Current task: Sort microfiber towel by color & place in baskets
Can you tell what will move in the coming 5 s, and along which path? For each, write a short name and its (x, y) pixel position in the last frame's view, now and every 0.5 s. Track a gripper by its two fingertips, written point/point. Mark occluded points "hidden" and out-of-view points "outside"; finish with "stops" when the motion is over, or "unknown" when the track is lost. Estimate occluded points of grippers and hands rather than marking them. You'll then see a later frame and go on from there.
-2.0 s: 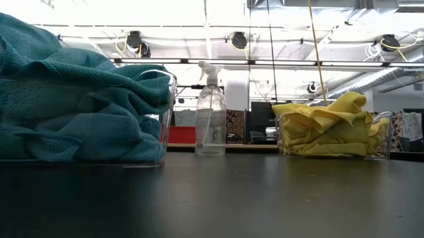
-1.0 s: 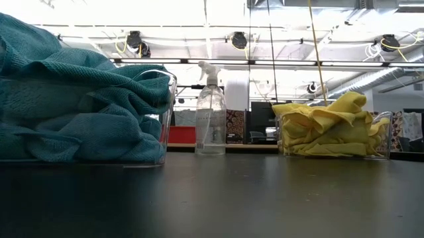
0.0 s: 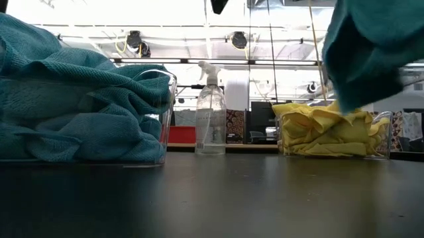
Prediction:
teal plush towel: (374, 41) (329, 35) (283, 30) (263, 24) (239, 18) (196, 25) (151, 39) (105, 53) (93, 85) (93, 93) (94, 56)
left gripper: outside outside outside outside outside outside outside (87, 71)/(91, 69) (77, 104)/(82, 103) (73, 113)/(78, 112) (69, 68)/(74, 66)

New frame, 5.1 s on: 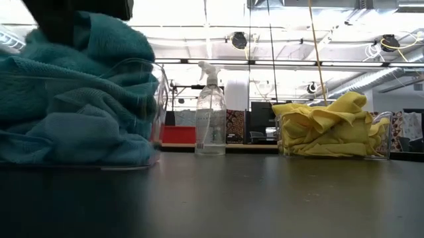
teal plush towel: (95, 46) (83, 33) (83, 51) (84, 69) (84, 87) (88, 81) (90, 75) (91, 70) stops
clear basket of teal towels: (73, 117) (73, 117) (77, 118) (81, 118) (85, 119) stops
left gripper: (68, 56)/(73, 54) (93, 17)/(97, 15) (89, 46)/(93, 45) (85, 76)/(90, 74) (81, 106)/(86, 104) (119, 67)/(120, 48) (149, 27)/(144, 8) (150, 16)/(143, 1) (141, 24)/(137, 3) (144, 23)/(138, 3) (145, 24)/(142, 4)
right gripper: outside outside outside outside outside outside outside outside (166, 21)/(170, 3) (150, 34)/(152, 15) (141, 50)/(142, 31)

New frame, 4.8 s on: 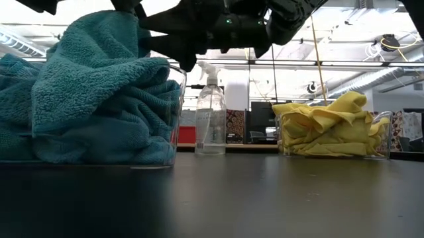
teal plush towel: (95, 66) (93, 72) (90, 77) (89, 79) (79, 84) (72, 81) stops
left gripper: (146, 21)/(140, 3) (144, 28)/(143, 5) (141, 35)/(147, 7) (125, 43)/(123, 19) (83, 71)/(83, 59) (81, 102)/(83, 99) (82, 82)/(83, 79) (83, 61)/(84, 58) (105, 37)/(104, 33) (169, 4)/(168, 1) (191, 19)/(189, 1)
right gripper: (138, 44)/(139, 23) (145, 59)/(146, 43) (152, 73)/(153, 63) (155, 81)/(156, 75) (155, 79)/(156, 75) (159, 44)/(160, 40) outside outside outside (323, 7)/(326, 0) (371, 46)/(367, 0)

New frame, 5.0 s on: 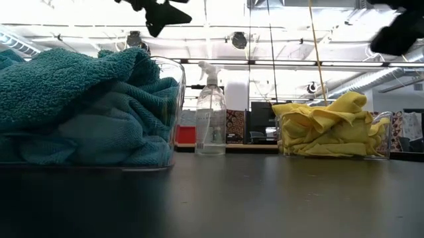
left gripper: (191, 19)/(189, 1) (217, 17)/(215, 0) (223, 9)/(222, 6) stops
right gripper: (371, 46)/(367, 0) (405, 63)/(392, 5) outside outside outside outside outside outside outside outside (345, 11)/(343, 8)

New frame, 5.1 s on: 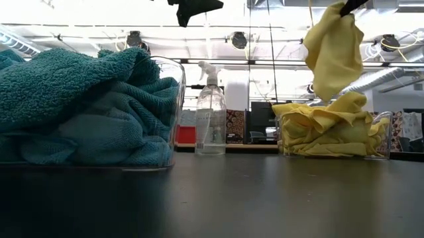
yellow microfiber towel: (334, 52) (315, 53) (312, 78) (312, 98) (311, 104) (311, 104) stops
left gripper: (223, 7)/(223, 4) (222, 11)/(221, 8) (222, 11)/(221, 9) (221, 13)/(223, 2) (221, 14)/(223, 0) (221, 14)/(223, 0) (221, 15)/(223, 0) (221, 15)/(223, 0) (221, 15)/(223, 0) (219, 18)/(223, 3) (218, 21)/(222, 6)
right gripper: (342, 15)/(340, 12) (322, 19)/(319, 16) (315, 55)/(313, 52) (324, 95)/(321, 94) (329, 108)/(325, 106) (330, 106)/(326, 103) (331, 104)/(327, 101) (340, 74)/(334, 69) (350, 40)/(343, 34) (364, 21)/(359, 12) (370, 38)/(385, 1)

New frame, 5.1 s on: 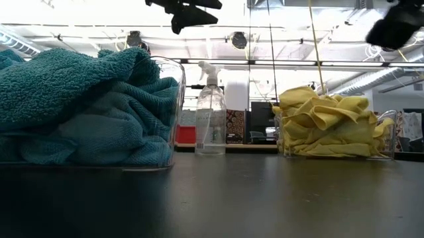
blue microfiber towel: hidden hidden hidden hidden hidden hidden (411, 132) (374, 106) (327, 73) (282, 43) (248, 32)
left gripper: (218, 21)/(222, 6) (217, 22)/(221, 7) (217, 24)/(221, 9) (217, 24)/(221, 9) (217, 23)/(221, 8) (218, 20)/(221, 4) (221, 12)/(221, 6) (229, 12)/(229, 10) (239, 15)/(238, 12) (246, 14)/(245, 12) (242, 1)/(242, 0)
right gripper: (371, 41)/(388, 0) outside outside outside outside outside (396, 49)/(396, 44) outside outside outside outside

